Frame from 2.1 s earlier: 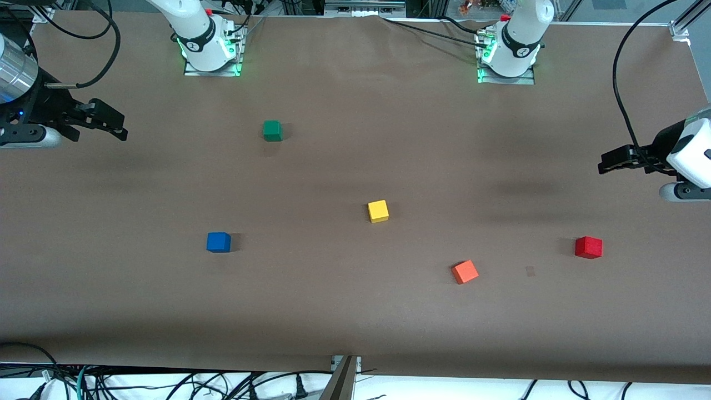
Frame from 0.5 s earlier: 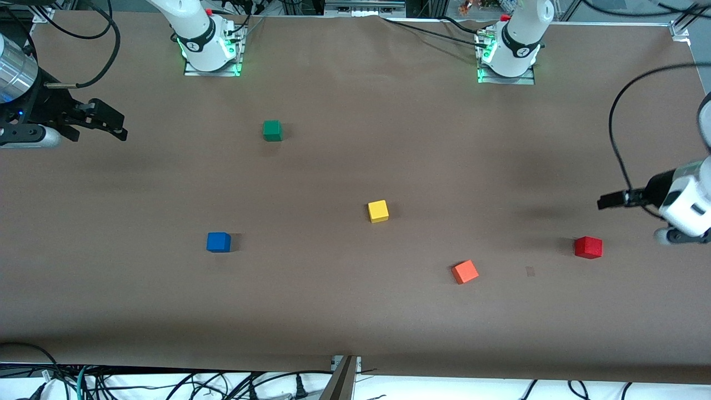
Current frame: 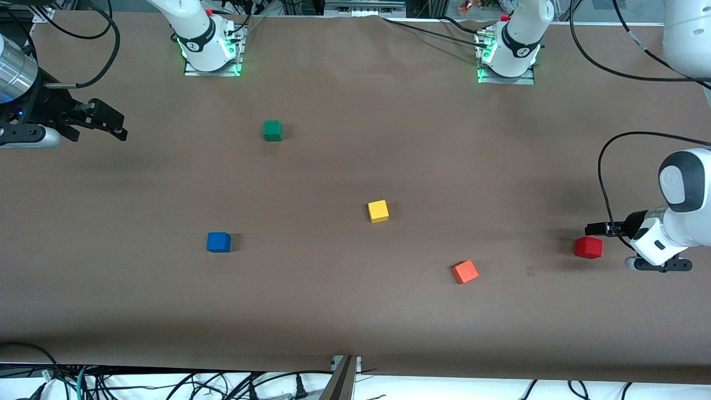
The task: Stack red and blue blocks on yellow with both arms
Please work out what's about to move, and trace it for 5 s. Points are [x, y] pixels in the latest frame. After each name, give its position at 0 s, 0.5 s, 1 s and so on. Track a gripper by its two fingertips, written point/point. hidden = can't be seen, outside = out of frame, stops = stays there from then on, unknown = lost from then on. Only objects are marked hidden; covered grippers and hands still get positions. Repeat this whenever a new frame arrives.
red block: [589, 248] [589, 248] [589, 248] [571, 251] [549, 254] [532, 257] hidden hidden hidden [380, 208] [380, 208]
blue block: [219, 242] [219, 242] [219, 242] [219, 242] [219, 242] [219, 242] [219, 242] [218, 242] [202, 228] [189, 209] [199, 198]
robot's left gripper: [588, 232]/[621, 232] [577, 237]/[608, 241] [575, 243]/[605, 249] [580, 244]/[604, 249] [577, 252]/[595, 256] [503, 249]/[521, 251] [399, 214]/[417, 213] [374, 202]/[391, 200] [366, 203]/[383, 200] [369, 208]/[386, 204] [370, 208]/[387, 205]
robot's right gripper: [79, 138]/[123, 137] [79, 138]/[123, 138] [88, 154]/[131, 154] [109, 176]/[149, 177] [151, 228]/[185, 228] [187, 246]/[217, 248] [201, 247]/[229, 250] [208, 247]/[225, 249] [191, 239]/[210, 240] [163, 209]/[186, 208] [193, 204]/[216, 203]

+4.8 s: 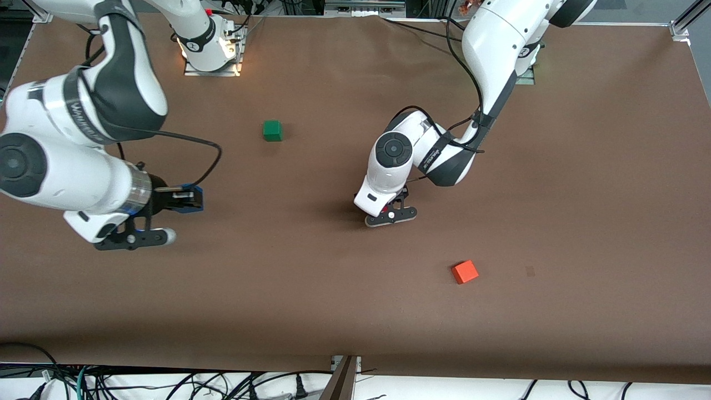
blue block: [189, 199] [214, 197] [251, 196] hidden hidden hidden hidden hidden hidden hidden hidden
robot's left gripper: [369, 207]/[386, 204] [368, 209]/[390, 204] [409, 229]/[443, 219] [524, 245]/[565, 239] [603, 221]/[648, 219] [622, 189]/[665, 186] [613, 176]/[657, 173] [607, 171]/[650, 169] stops
robot's right gripper: [175, 206]/[198, 204] [202, 202]/[226, 201] [229, 204]/[251, 201] [314, 202]/[335, 200] [347, 206]/[367, 204] [359, 208]/[379, 206] [364, 208]/[383, 206] [371, 208]/[390, 206] [371, 208]/[390, 206] [372, 208]/[391, 205] [363, 207]/[396, 203]

